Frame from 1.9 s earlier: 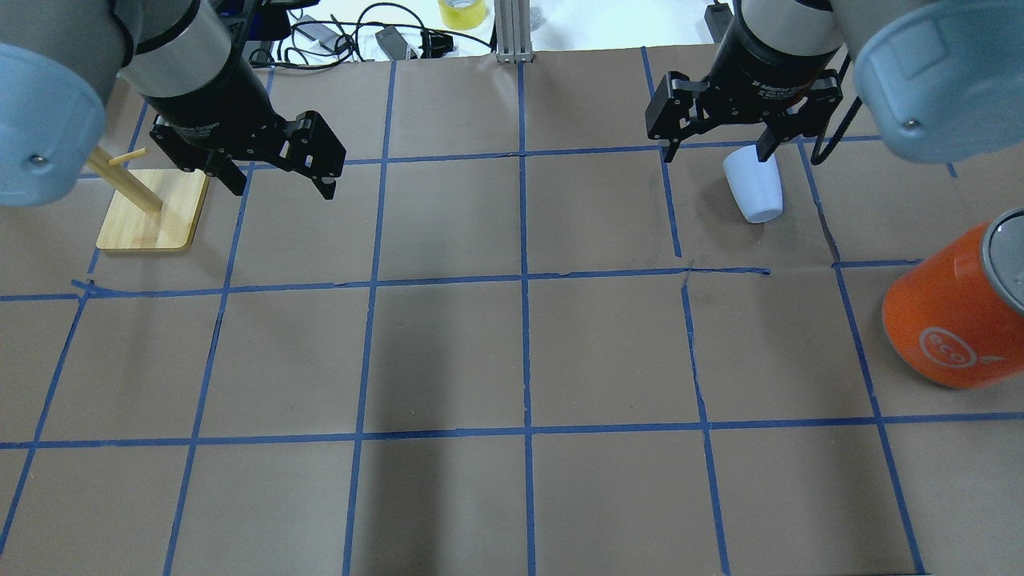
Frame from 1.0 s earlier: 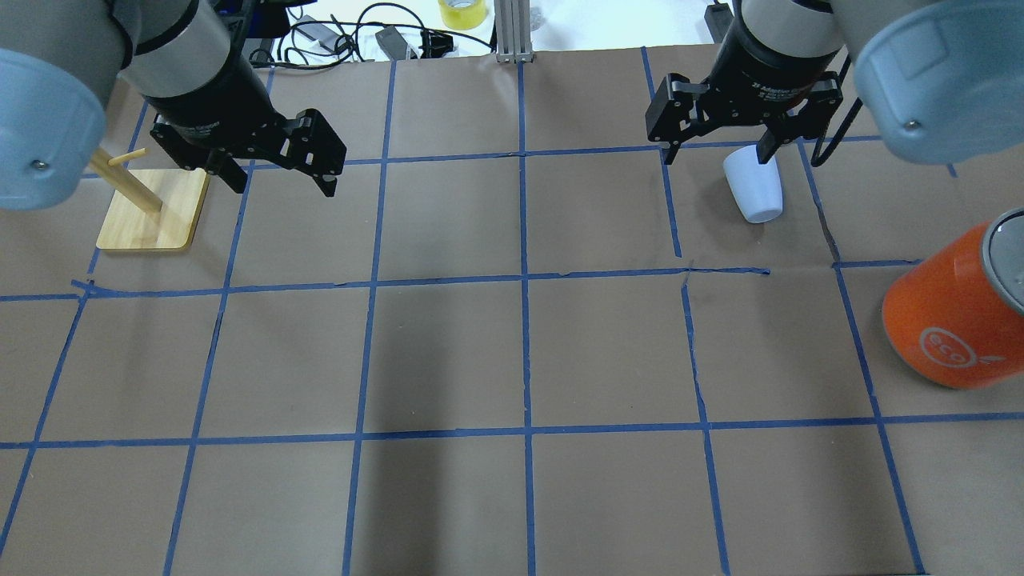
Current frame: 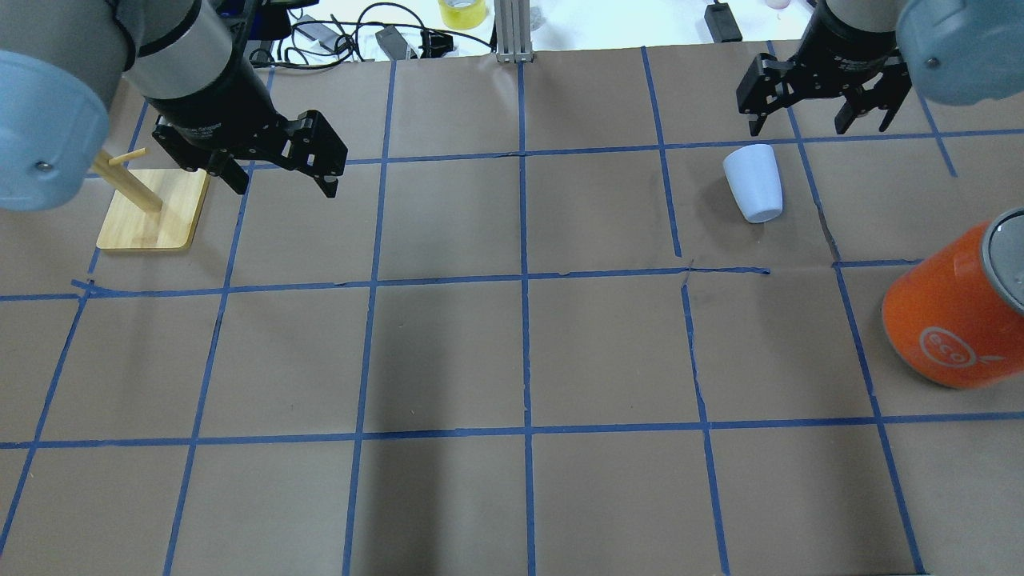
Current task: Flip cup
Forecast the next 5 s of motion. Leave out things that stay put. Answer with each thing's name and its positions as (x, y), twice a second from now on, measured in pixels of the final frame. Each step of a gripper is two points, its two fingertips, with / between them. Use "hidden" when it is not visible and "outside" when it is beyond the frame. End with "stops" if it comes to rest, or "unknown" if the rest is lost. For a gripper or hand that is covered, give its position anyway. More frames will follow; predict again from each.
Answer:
pale blue cup: (754, 182) (754, 183) (754, 184) (754, 187) (678, 195) (601, 202) (534, 212) (501, 232) (485, 243) (482, 239) (482, 235)
robot's right gripper: (760, 129)/(838, 128) (755, 143)/(817, 142) (730, 167)/(784, 165) (725, 176)/(773, 173) (670, 163)/(714, 153) (526, 199)/(564, 172) (477, 231)/(493, 186) (481, 248)/(481, 203) (473, 264)/(471, 217) (476, 254)/(475, 200) (542, 223)/(553, 161)

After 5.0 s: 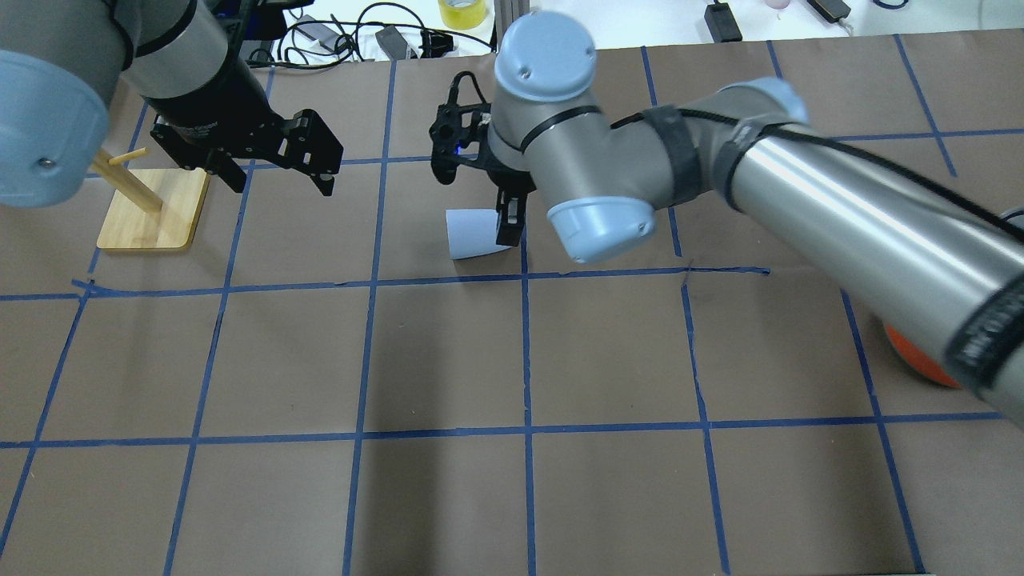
pale blue cup: (482, 235) (482, 235) (482, 235) (482, 235) (482, 235) (482, 235) (482, 235) (483, 234) (486, 231) (489, 210) (445, 190)
robot's left gripper: (250, 185)/(330, 187) (286, 205)/(353, 195) (347, 187)/(399, 169) (381, 198)/(425, 181) (412, 211)/(449, 193) (435, 224)/(466, 205) (452, 235)/(480, 209) (472, 233)/(495, 206) (487, 213)/(489, 211) (500, 185)/(502, 183) (458, 170)/(461, 168)
robot's right gripper: (529, 226)/(539, 164) (688, 224)/(721, 159) (708, 223)/(784, 189) (699, 165)/(790, 168) (709, 152)/(801, 159) (701, 162)/(791, 169) (696, 158)/(785, 163) (681, 161)/(768, 163) stops

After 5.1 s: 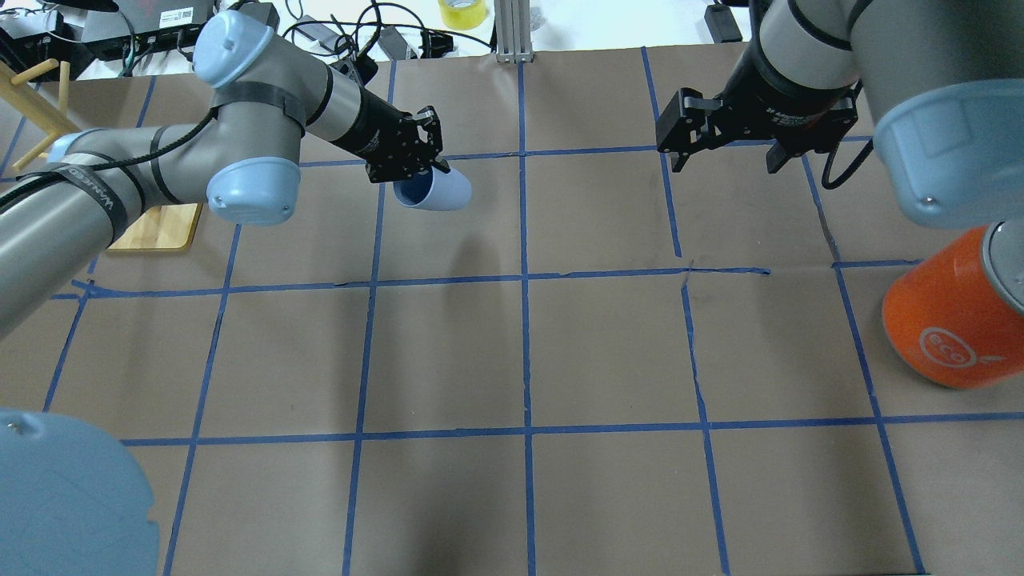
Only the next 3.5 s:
pale blue cup: (432, 189) (358, 187) (282, 178) (286, 189) stops
robot's left gripper: (444, 170)/(446, 168) (351, 179)/(354, 179) (299, 173)/(302, 173) (303, 186)/(305, 186) (293, 184)/(317, 186) (288, 167)/(333, 172) (302, 161)/(356, 167) (280, 162)/(347, 171)

